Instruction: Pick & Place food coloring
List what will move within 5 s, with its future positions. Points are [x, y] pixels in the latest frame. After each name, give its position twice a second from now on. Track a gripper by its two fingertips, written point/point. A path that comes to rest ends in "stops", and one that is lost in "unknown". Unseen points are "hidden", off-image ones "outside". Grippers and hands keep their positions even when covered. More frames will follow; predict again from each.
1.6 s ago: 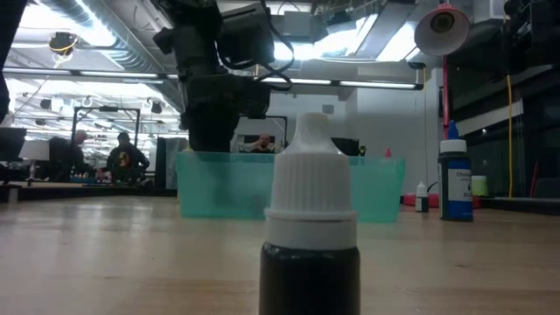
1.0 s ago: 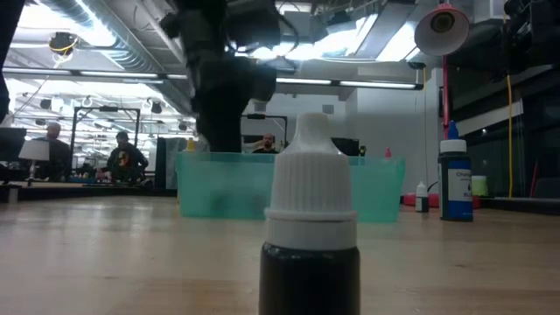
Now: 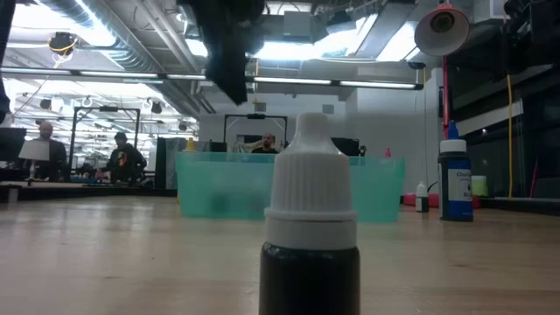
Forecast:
small dark blue dropper bottle: hidden hidden hidden hidden hidden hidden hidden hidden [218, 117] [219, 156] hidden
robot's left gripper: [239, 105]/[244, 102] [241, 153]/[245, 150] [238, 180]/[244, 180] [239, 186]/[243, 185] [237, 197]/[240, 196] [239, 195]/[241, 194] [251, 150]/[253, 149] [229, 75]/[230, 72] [225, 126]/[225, 124] [222, 167]/[221, 166] [223, 196]/[222, 197]

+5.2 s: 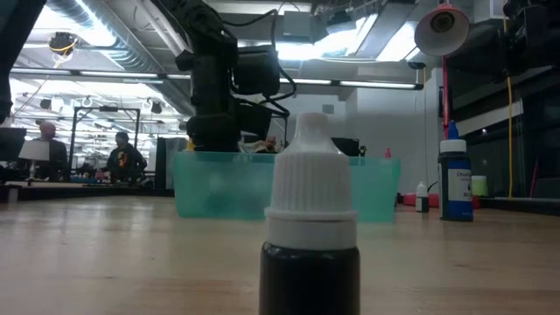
small black bottle with white cap: [311, 233] [311, 233] [311, 233] [311, 233] [311, 233] [311, 233] [311, 233] [311, 233] [326, 225] hidden [236, 26]
robot's left gripper: [225, 197]/[224, 197] [235, 165]/[234, 163] [260, 6]/outside outside outside [304, 89]/outside [309, 209]/[299, 180] [312, 206]/[303, 189] [324, 194]/[324, 189] outside [239, 27]/[239, 24]

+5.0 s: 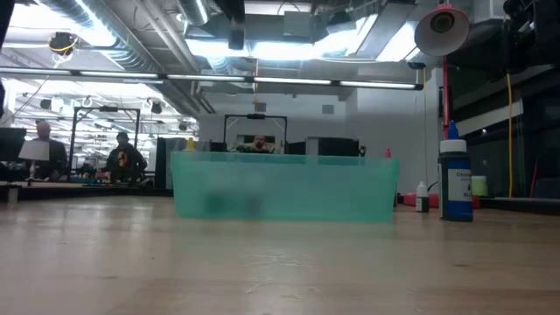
small black bottle with white cap: [236, 26] [241, 89] [245, 153] [242, 184] [242, 195] stops
robot's left gripper: [239, 27]/[239, 24] [258, 129]/[257, 129] [253, 161]/[253, 161] [253, 174]/[253, 174] [255, 173]/[255, 173] [284, 117]/[286, 116] [281, 102]/[286, 100] [283, 165]/[289, 164] [293, 186]/[299, 186] [292, 189]/[296, 189] [288, 193]/[290, 193]

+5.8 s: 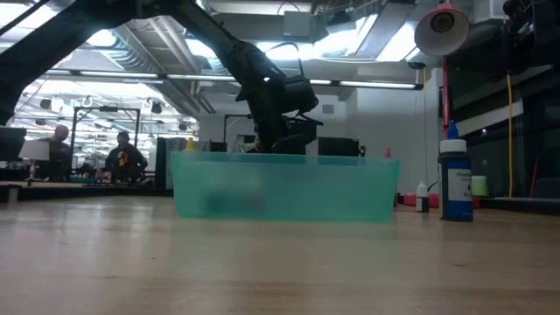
small dark dropper bottle: hidden hidden [268, 3] [258, 9] [242, 75] [236, 138] [235, 173] [235, 188] [235, 191] stops
robot's left gripper: [291, 192]/[294, 192] [295, 177]/[297, 177] [292, 43]/[293, 40] outside [253, 89]/[252, 86] [240, 134]/[240, 133] [239, 173]/[238, 172] [242, 177]/[241, 177] [241, 185]/[240, 185] [241, 189]/[241, 190] [246, 112]/[244, 110]

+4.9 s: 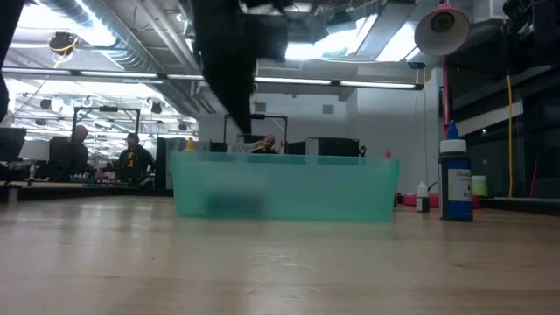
yellow food coloring bottle: [190, 176] [190, 176] [190, 176] [190, 176] [191, 172] [192, 167] [193, 162] [251, 96] [276, 127] [284, 164] [285, 174]
robot's left gripper: [248, 137]/[246, 135] [211, 63]/[213, 62] [186, 102]/[191, 101] [179, 129]/[187, 128] [189, 140]/[196, 141] [192, 170]/[198, 171] [194, 156]/[197, 157] [256, 81]/[260, 77] [286, 120]/[288, 116] [287, 156]/[288, 155] [285, 164]/[286, 164]

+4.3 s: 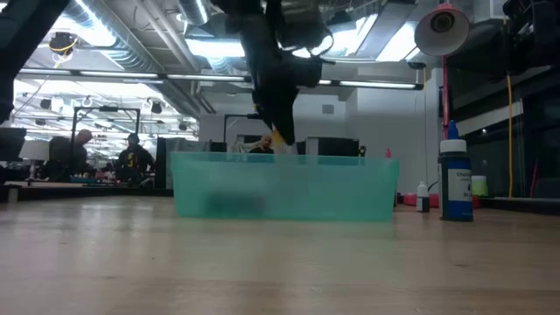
yellow food coloring bottle: [284, 158] [283, 172] stops
red-orange food coloring bottle: hidden hidden hidden hidden hidden hidden hidden hidden hidden [217, 20] [267, 29]
robot's left gripper: [288, 145]/[290, 142] [285, 162]/[287, 162] [285, 164]/[287, 164] [269, 83]/[270, 76] [161, 12]/outside outside outside outside outside [151, 11]/outside [285, 30]/[287, 19]

